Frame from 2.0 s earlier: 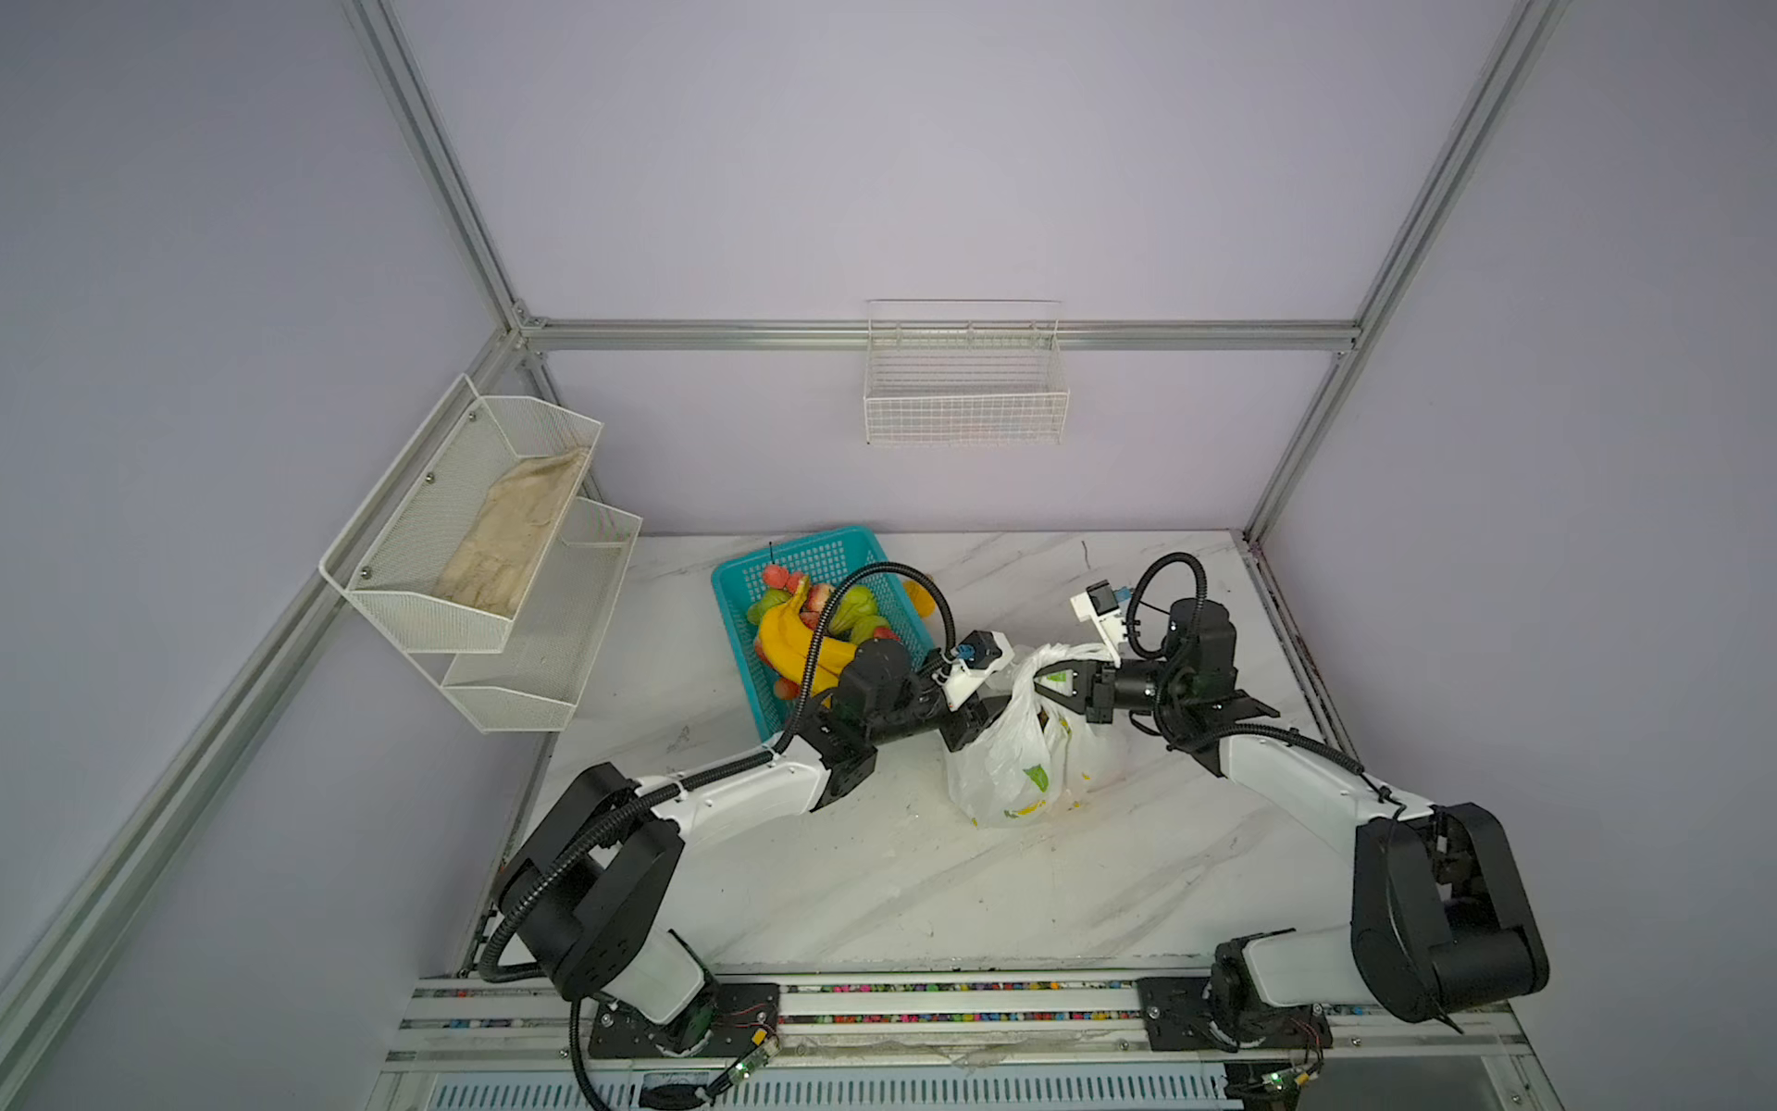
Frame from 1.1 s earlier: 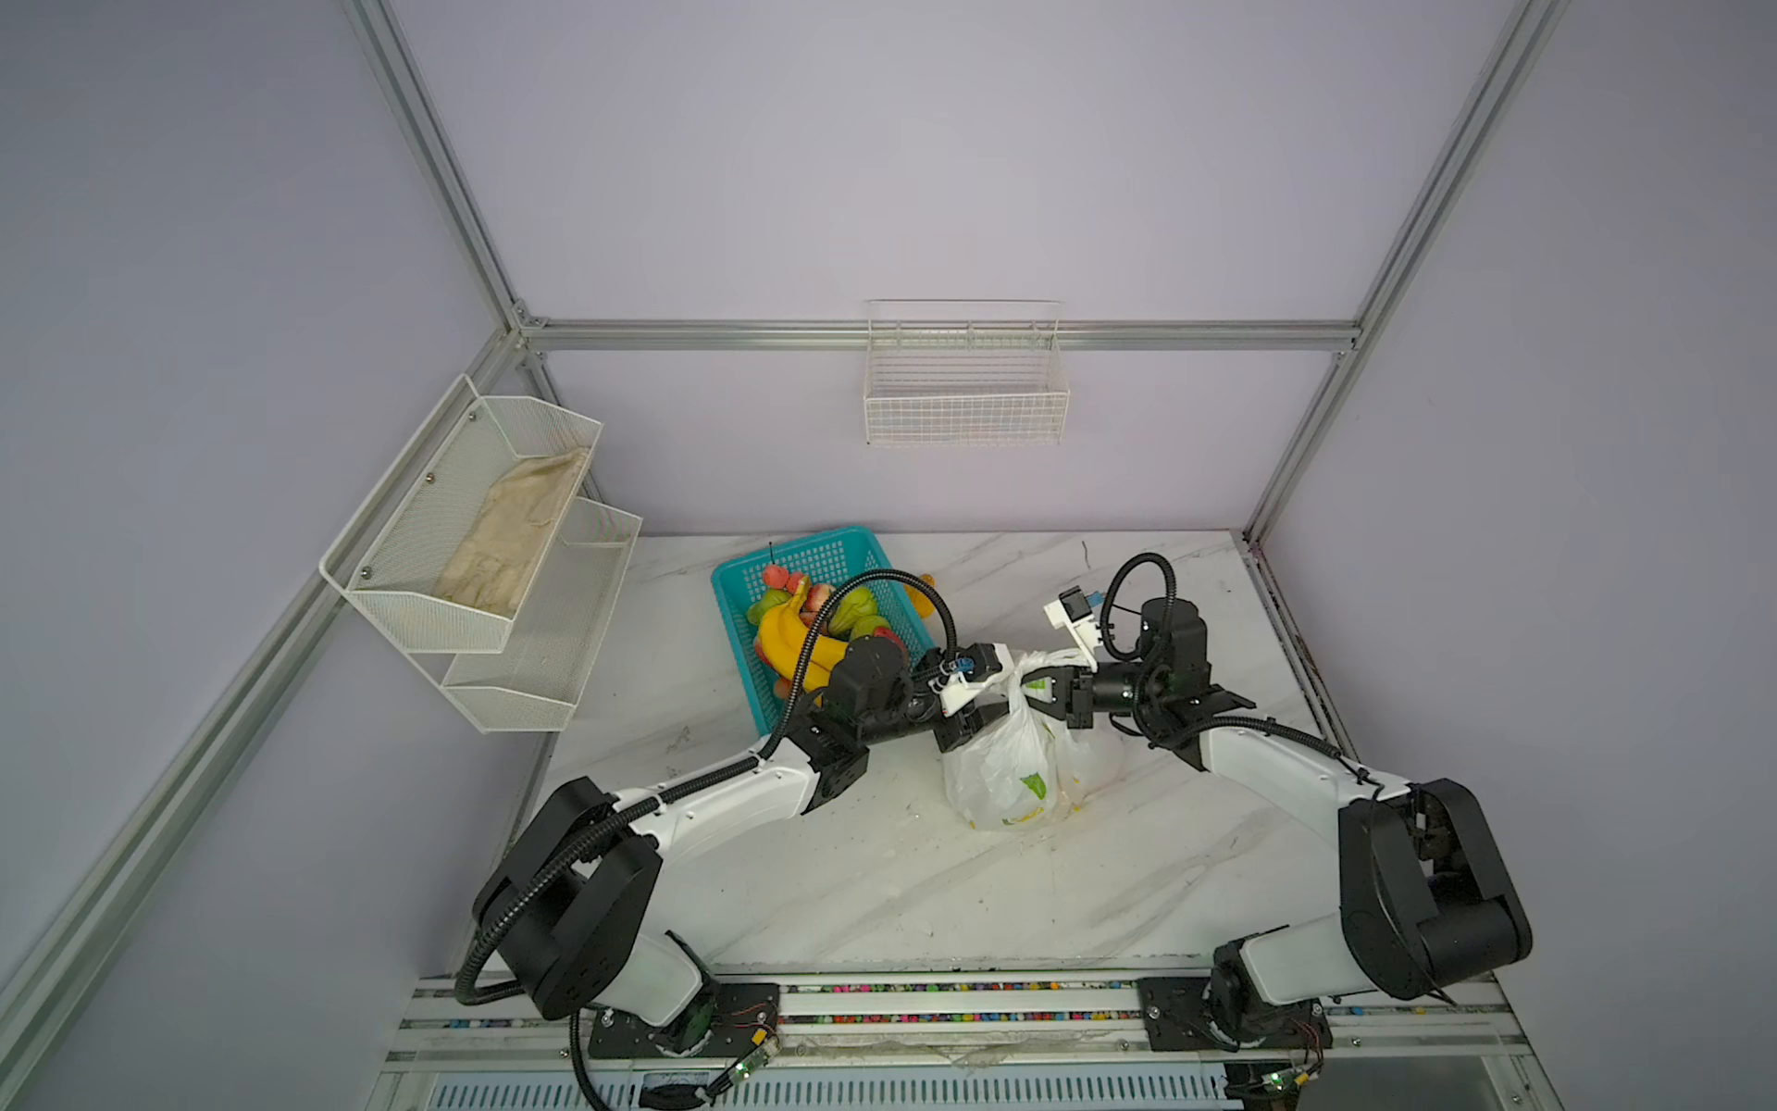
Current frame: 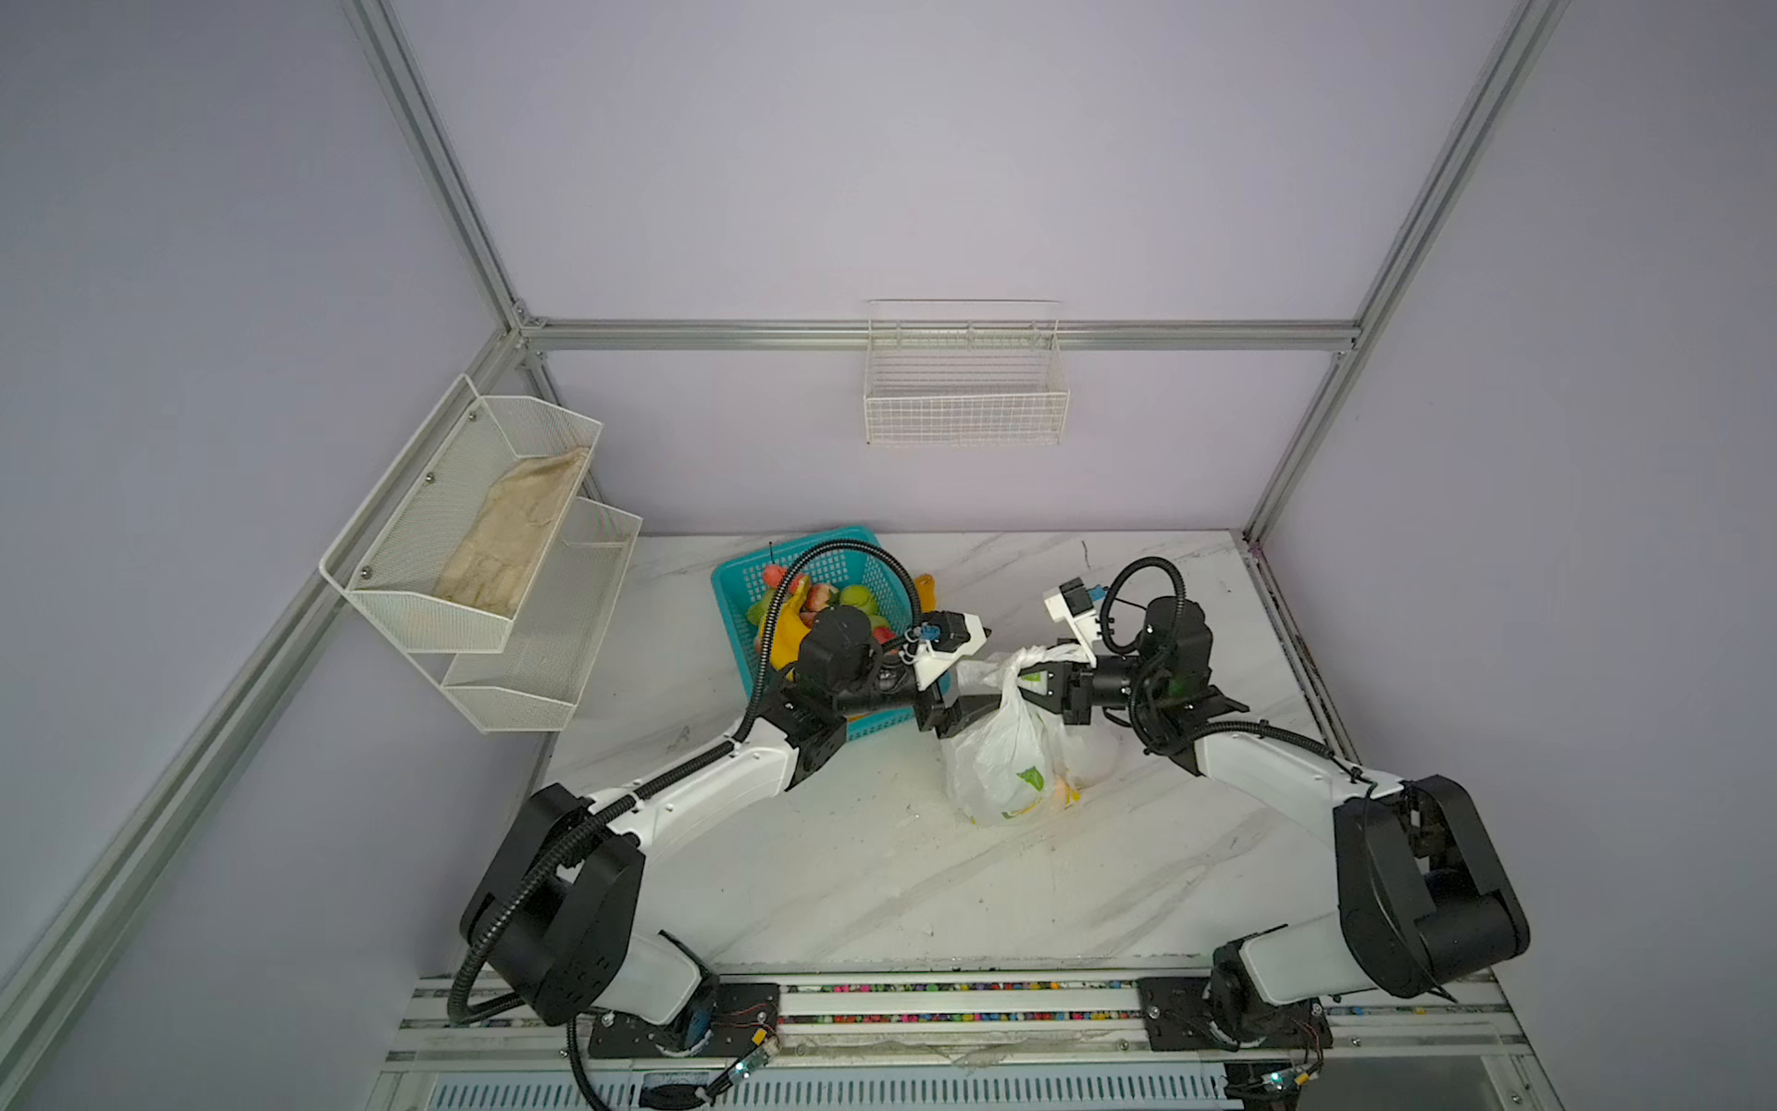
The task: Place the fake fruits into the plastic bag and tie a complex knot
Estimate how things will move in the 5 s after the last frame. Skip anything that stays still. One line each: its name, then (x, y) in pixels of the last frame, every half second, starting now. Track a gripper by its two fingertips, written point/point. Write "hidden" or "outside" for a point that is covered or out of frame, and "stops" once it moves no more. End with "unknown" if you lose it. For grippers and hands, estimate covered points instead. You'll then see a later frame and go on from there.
robot's left gripper: (991, 636)/(1011, 698) (963, 657)/(972, 682) (969, 684)/(975, 708) (981, 671)/(986, 695) (984, 679)/(987, 693) (985, 687)/(986, 689) (980, 667)/(981, 668) (975, 659)/(975, 660) (973, 658)/(974, 660) (969, 649)/(970, 650) (950, 636)/(951, 638)
robot's right gripper: (995, 681)/(995, 680) (995, 682)/(995, 682) (995, 687)/(995, 686) (995, 689)/(995, 688) (995, 690)/(995, 689) (995, 688)/(995, 687) (1008, 671)/(1009, 666) (1026, 659)/(1032, 647) (1044, 653)/(1056, 634) (1050, 645)/(1052, 642) (1060, 638)/(1061, 637)

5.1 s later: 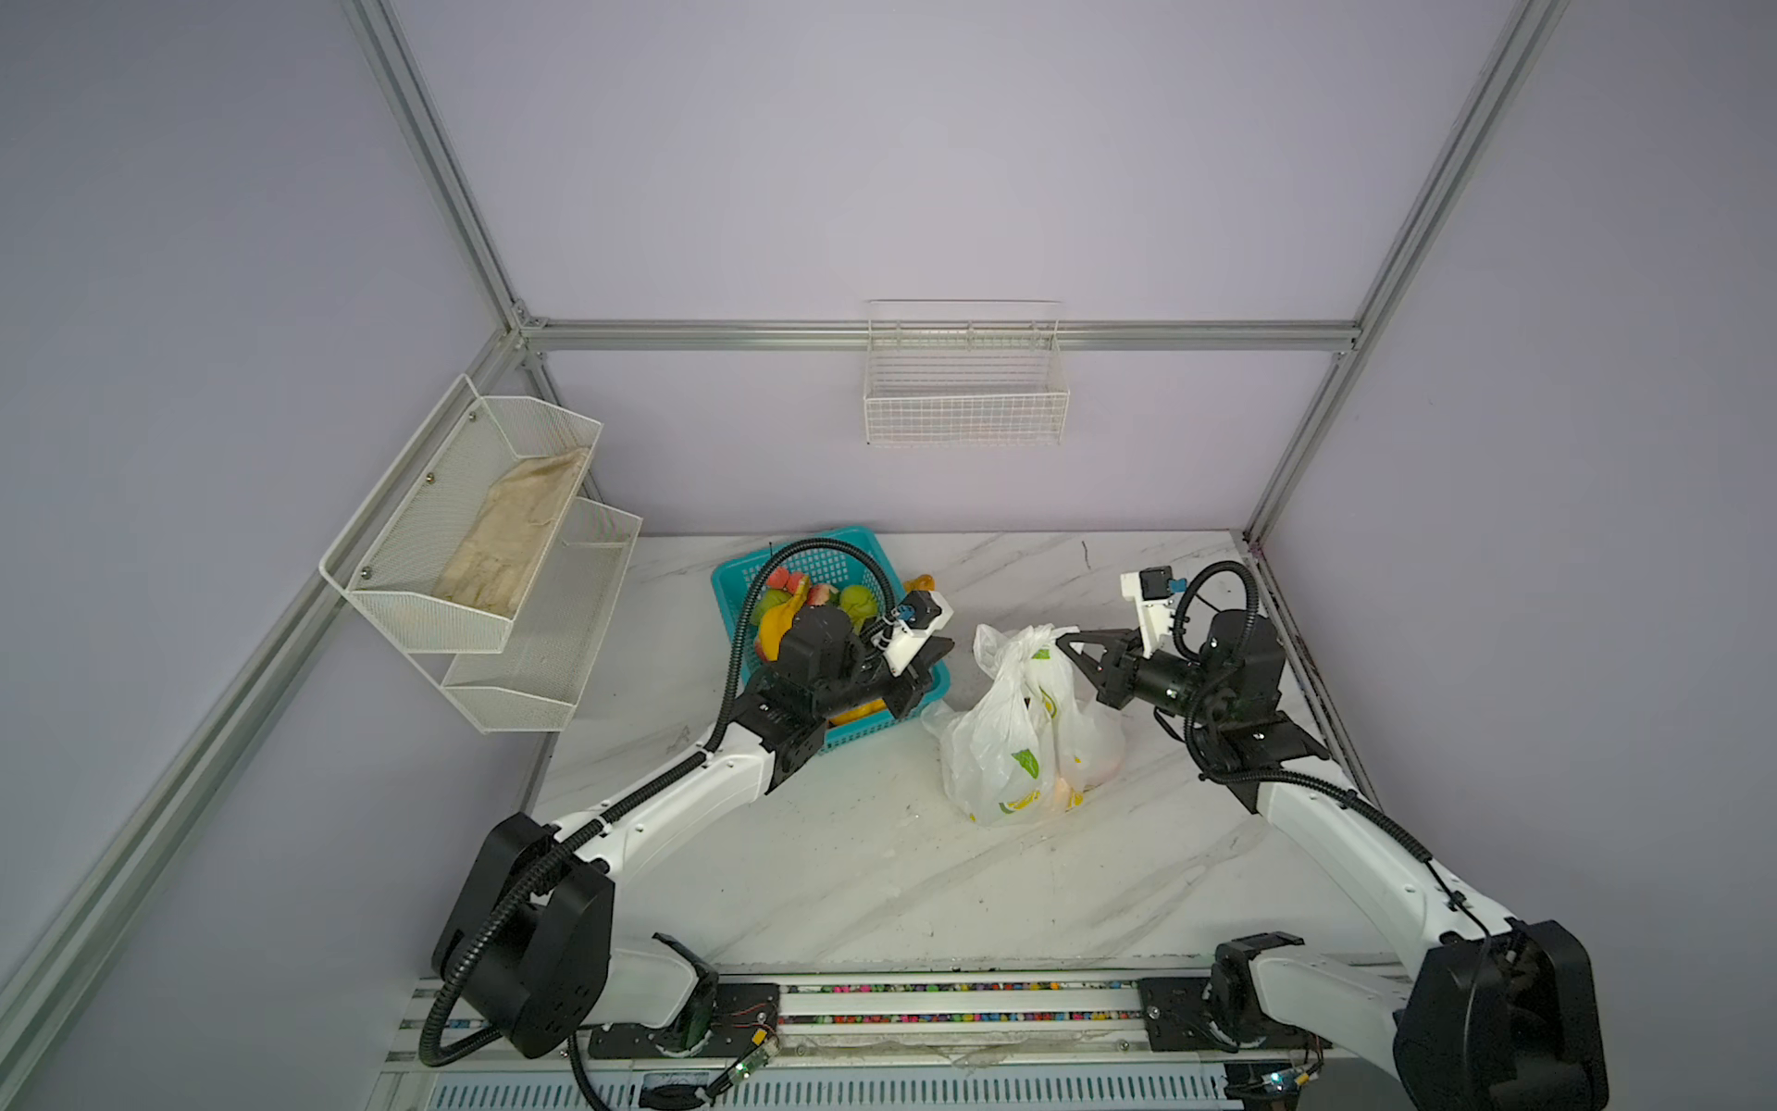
robot's left gripper: (951, 643)/(953, 645) (965, 641)/(987, 674) (1011, 618)/(1042, 658) (1020, 630)/(1038, 651) (1016, 632)/(1017, 633) (1004, 643)/(1005, 645) (1001, 656)/(1001, 658) (1000, 656)/(1000, 658) (999, 647)/(1000, 652) (965, 627)/(981, 664) (978, 668)/(979, 670)
robot's right gripper: (1060, 638)/(1061, 638) (1060, 636)/(1061, 636) (1058, 634)/(1059, 633) (1060, 632)/(1061, 631) (1032, 644)/(1043, 633) (1017, 652)/(1050, 609) (1000, 673)/(1024, 631) (987, 663)/(999, 634) (987, 653)/(988, 651) (1005, 633)/(1006, 632) (1017, 628)/(1018, 627)

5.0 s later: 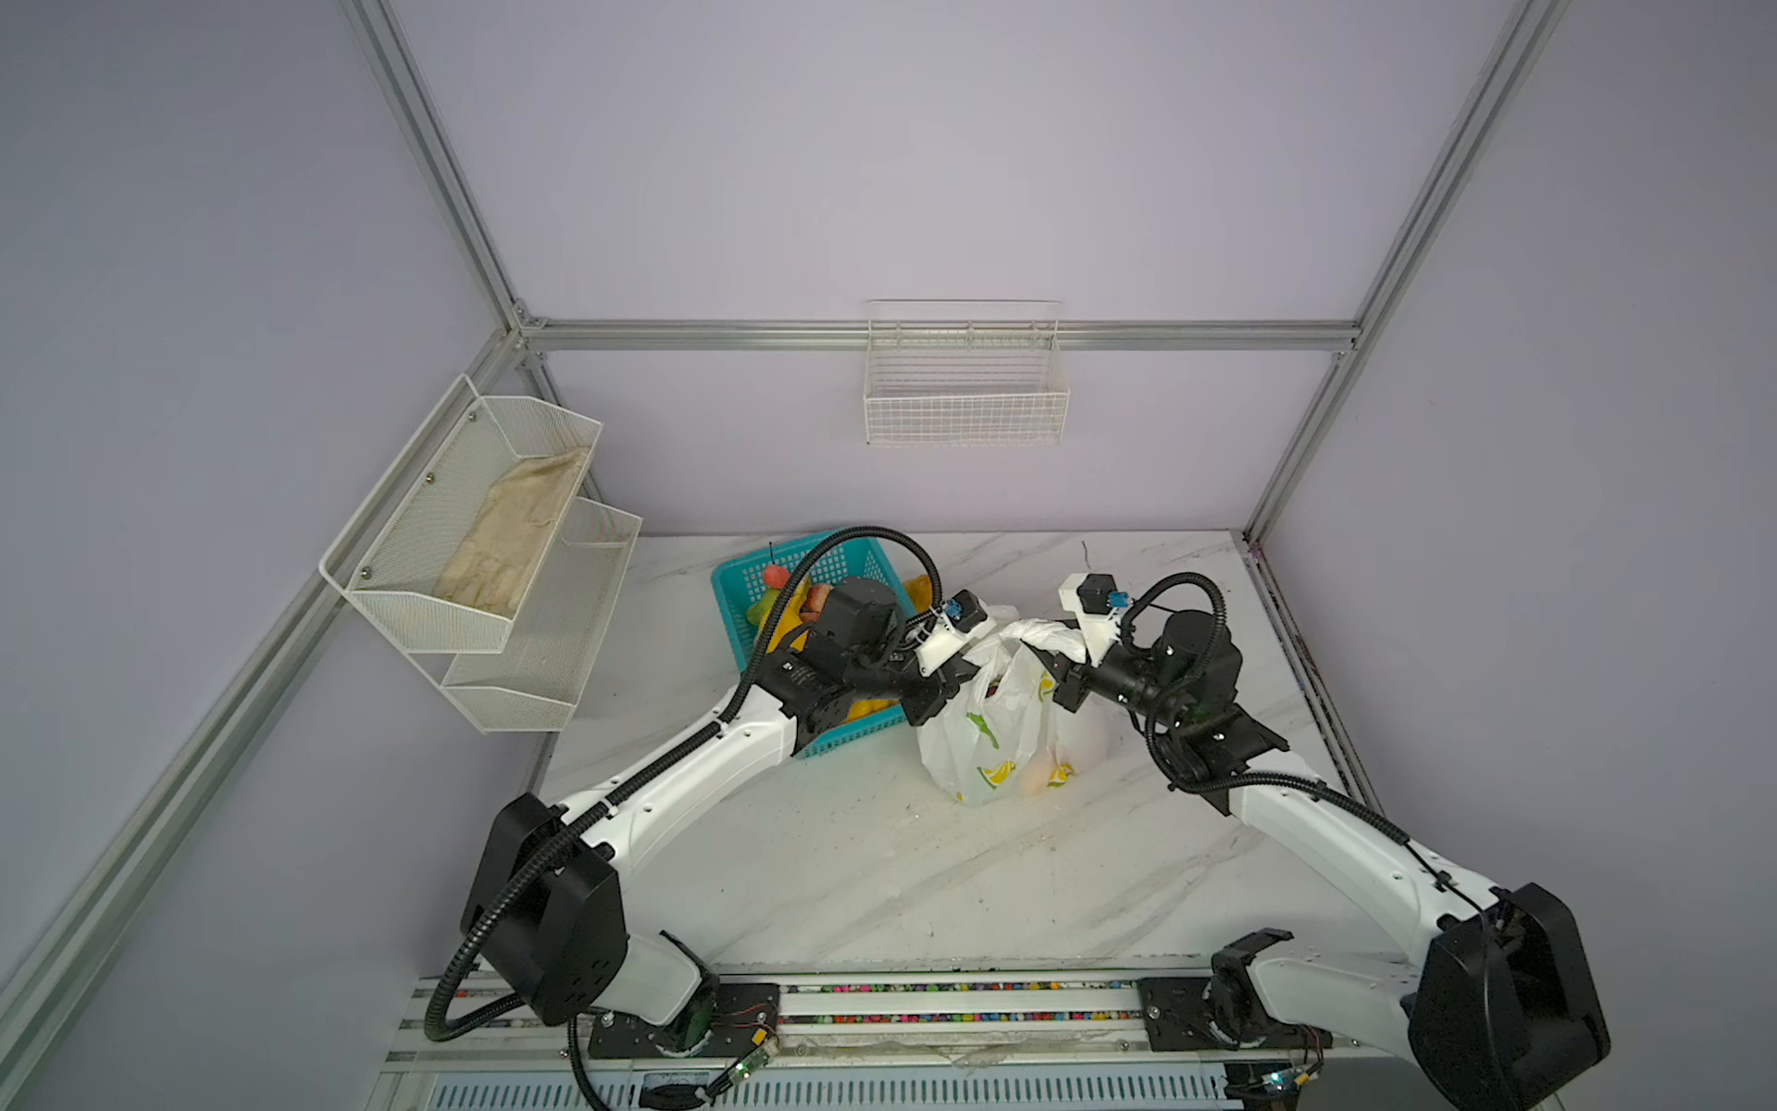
white plastic bag with fruit print: (1008, 717) (1002, 724) (995, 732) (985, 736) stops
robot's left gripper: (978, 668)/(979, 670) (977, 659)/(977, 661) (997, 675)/(998, 677) (986, 666)/(996, 685) (956, 669)/(984, 721) (910, 639)/(930, 671) (925, 665)/(933, 690) (937, 644)/(944, 668) stops
robot's right gripper: (1017, 628)/(1018, 627) (1007, 638)/(1008, 637) (971, 627)/(972, 626) (952, 626)/(953, 625) (953, 632)/(953, 631) (952, 640)/(952, 639) (951, 646)/(951, 644) (949, 654)/(949, 652) (948, 656)/(948, 655) (948, 659)/(949, 658) (975, 646)/(978, 633)

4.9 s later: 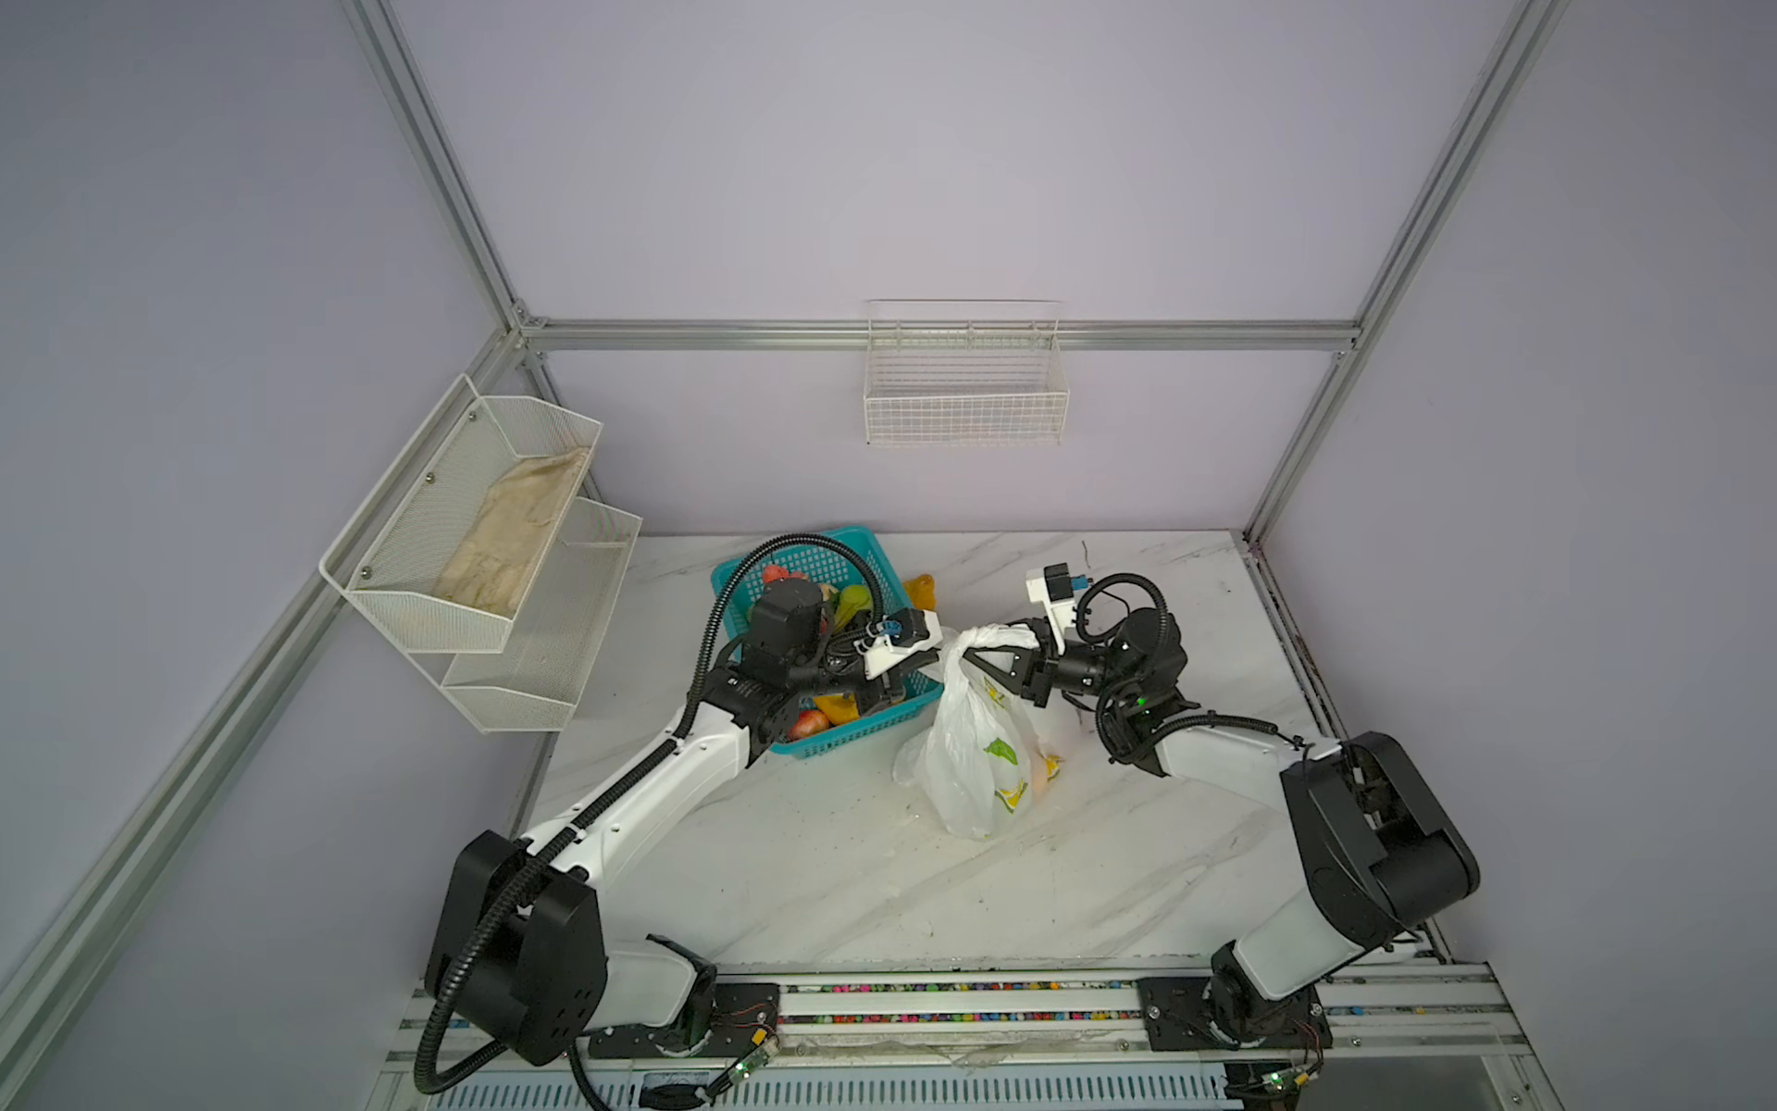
robot's left gripper: (940, 654)/(941, 656) (942, 648)/(943, 649) (947, 648)/(947, 650) (947, 648)/(948, 649) (948, 648)/(948, 650) (947, 646)/(947, 647) (919, 627)/(920, 629) (882, 629)/(883, 630) (884, 631)/(894, 645) (886, 634)/(905, 672) (912, 622)/(927, 659)
robot's right gripper: (963, 649)/(965, 639) (1010, 650)/(1027, 622) (1021, 662)/(1039, 632) (1022, 647)/(1030, 629) (1017, 651)/(1028, 629) (1022, 641)/(1023, 640) (1038, 646)/(1040, 645) (1069, 669)/(1070, 669) stops

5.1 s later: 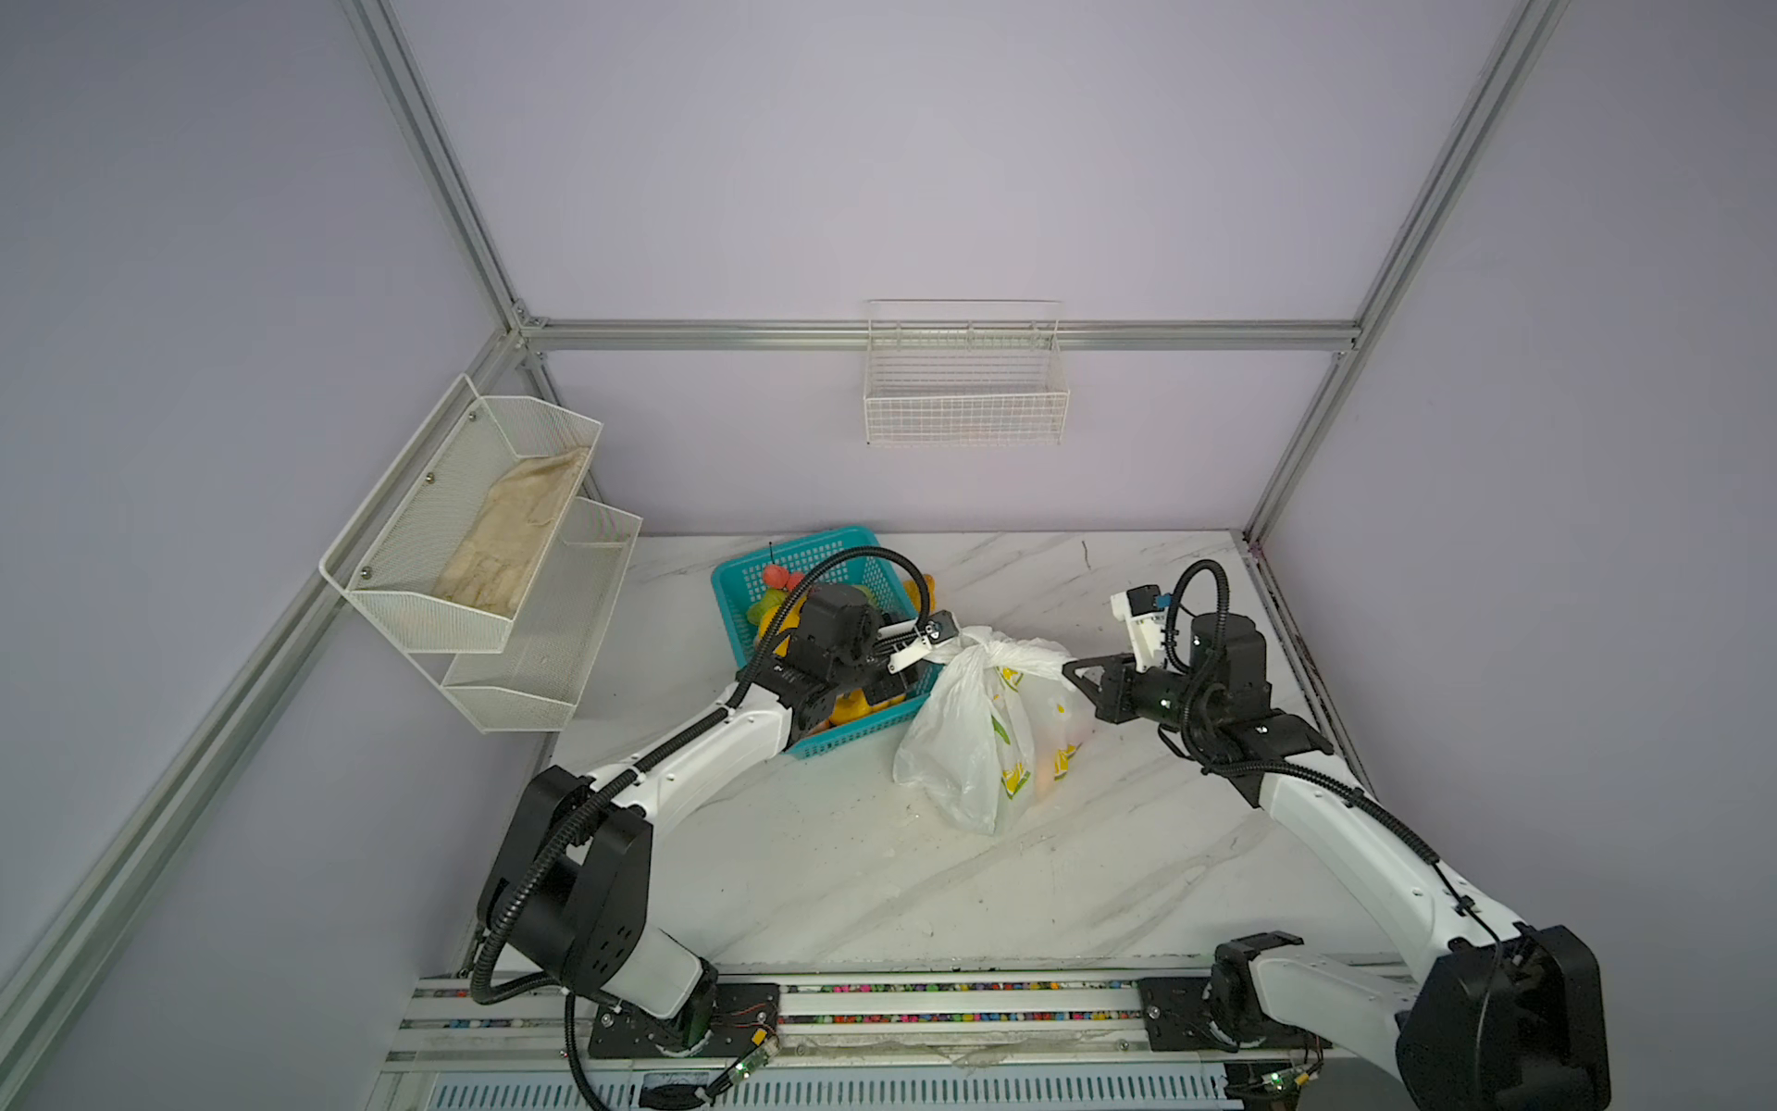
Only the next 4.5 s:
white plastic bag with fruit print: (991, 730) (1000, 722) (1011, 719) (1009, 721) (1008, 722) (1019, 691) (1034, 649) stops
robot's left gripper: (918, 629)/(929, 659) (913, 623)/(914, 624) (914, 631)/(915, 632) (929, 633)/(933, 639) (877, 573)/(925, 606) (788, 617)/(853, 633) (662, 663)/(744, 652) (634, 695)/(709, 680) (668, 684)/(738, 677) (681, 689)/(748, 686)
robot's right gripper: (1067, 667)/(1068, 667) (1104, 674)/(1106, 674) (1148, 690)/(1149, 690) (1168, 688)/(1175, 692) (1079, 656)/(1122, 652) (1038, 685)/(1076, 684) (1050, 594)/(1094, 596) (1126, 603)/(1196, 617) (1124, 649)/(1191, 655) (1129, 638)/(1195, 645)

